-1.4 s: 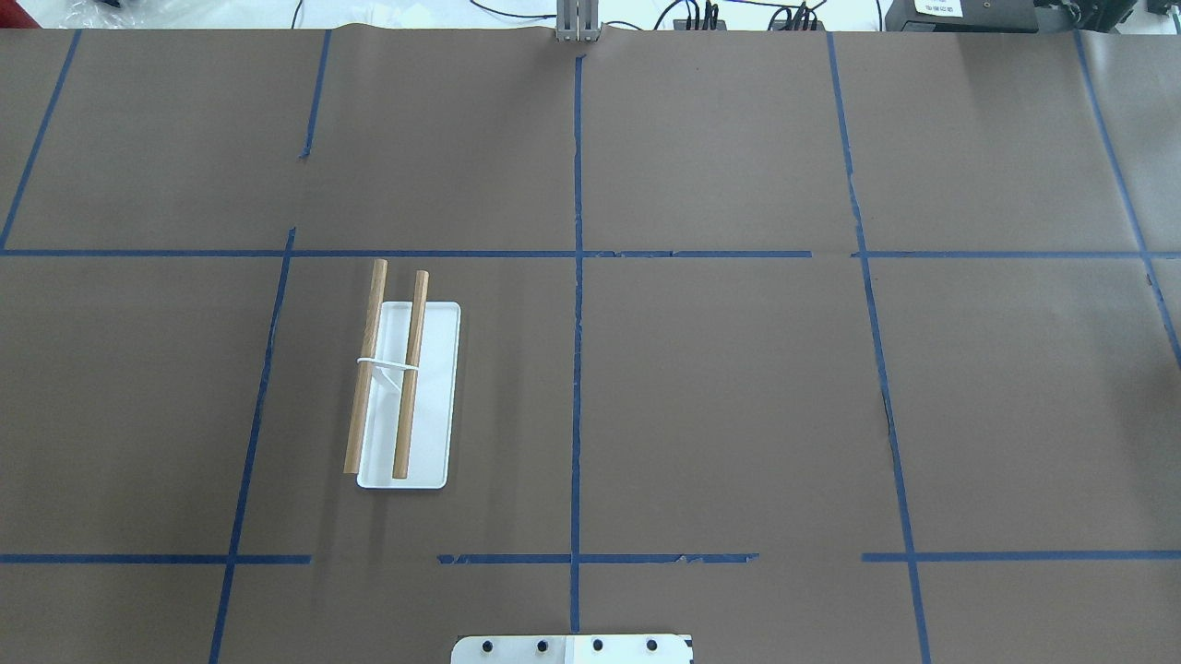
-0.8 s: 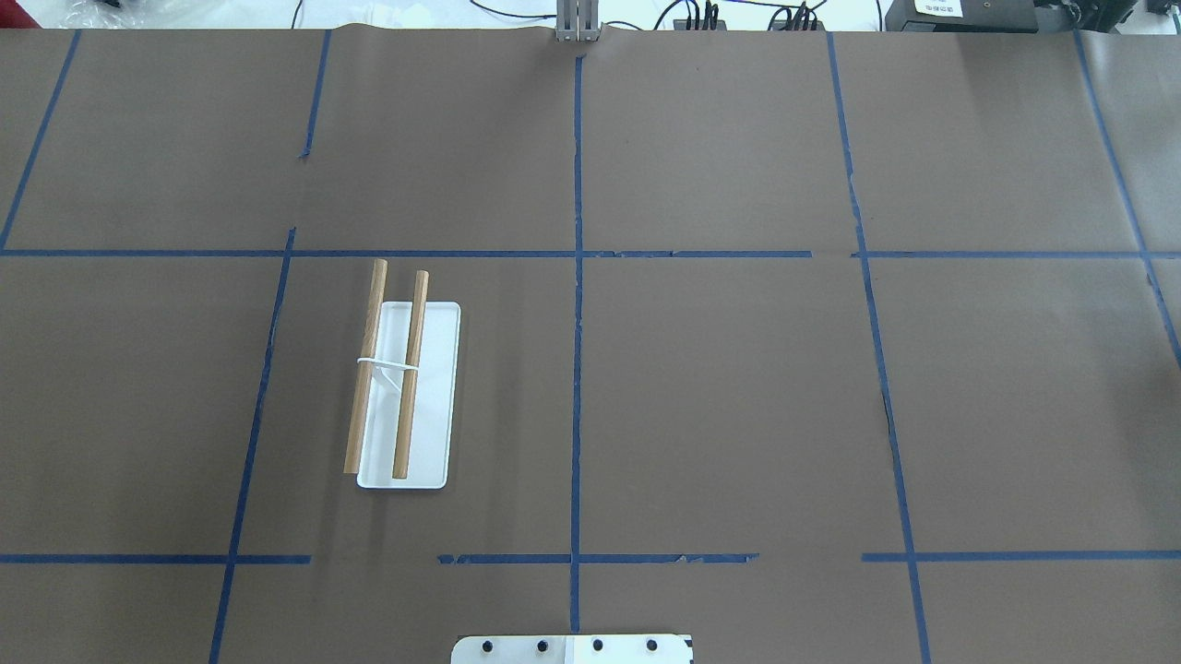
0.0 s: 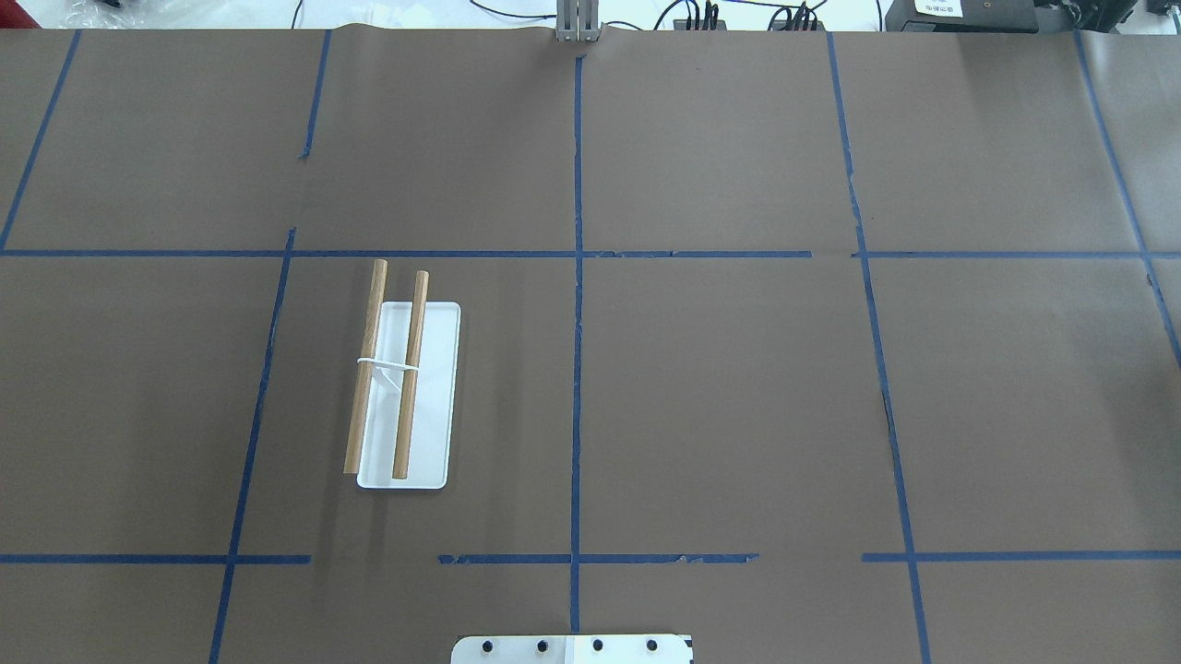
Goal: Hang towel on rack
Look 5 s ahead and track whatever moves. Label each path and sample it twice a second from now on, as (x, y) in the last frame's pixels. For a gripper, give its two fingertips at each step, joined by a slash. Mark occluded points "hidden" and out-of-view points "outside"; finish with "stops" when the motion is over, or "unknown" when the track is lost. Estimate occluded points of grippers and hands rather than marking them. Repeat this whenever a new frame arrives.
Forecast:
purple towel: hidden hidden hidden hidden hidden (1164, 262) (1096, 217) (963, 189) (848, 197) (731, 220) (666, 233)
robot's left gripper: outside outside outside outside outside outside outside outside/(59, 115) (206, 129)/(269, 108) (381, 183)/(443, 129) (458, 215)/(508, 147)
robot's right gripper: outside outside outside outside outside outside (1141, 168)/(1143, 165) (991, 135)/(993, 133) (838, 154)/(840, 152) (736, 173)/(739, 171) (688, 186)/(691, 184)

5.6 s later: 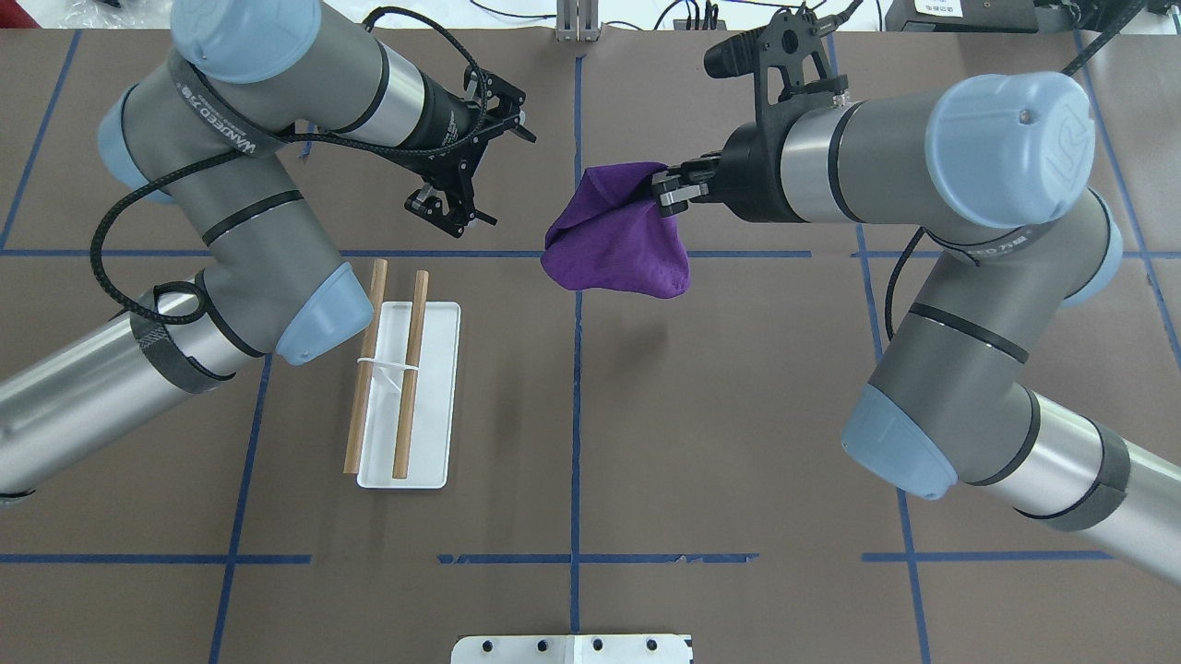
purple towel: (614, 234) (614, 228) (614, 226) (614, 225) (614, 223) (614, 225) (613, 228) (593, 253) (559, 294) (518, 311) (477, 325)
robot's left gripper: (491, 218)/(528, 144) (517, 238)/(550, 164) (533, 249)/(564, 175) (549, 236)/(568, 189) (554, 226)/(565, 200) (558, 218)/(561, 209) (561, 211)/(561, 209) (561, 205)/(561, 204) (536, 215)/(537, 213) (464, 253)/(464, 252) (373, 285)/(374, 285)
robot's right gripper: (654, 182)/(657, 181) (648, 173)/(651, 171) (646, 171)/(649, 170) (645, 170)/(648, 169) (645, 169)/(648, 168) (645, 169)/(648, 168) (646, 170)/(650, 168) (657, 202)/(684, 192) (700, 226)/(772, 207) (789, 211)/(860, 191) (916, 198)/(976, 161)

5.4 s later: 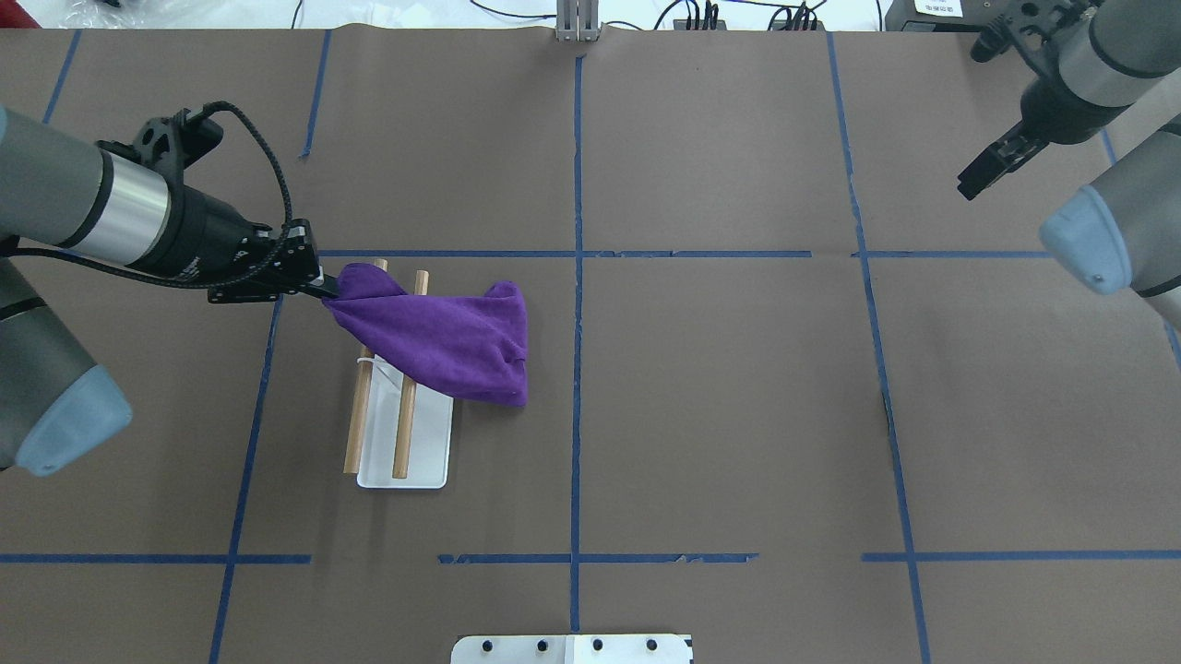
purple towel: (439, 338) (389, 341) (377, 338) (391, 340) (405, 342) stops
robot's left gripper: (279, 298)/(280, 297) (243, 299)/(244, 299) (232, 293)/(234, 293) (184, 289)/(232, 284) (49, 252)/(114, 272) outside outside outside outside outside outside
robot's right gripper: (998, 191)/(1050, 150) (1024, 189)/(1075, 146) (1034, 188)/(1085, 147) (1086, 195)/(1140, 161) outside outside outside stops

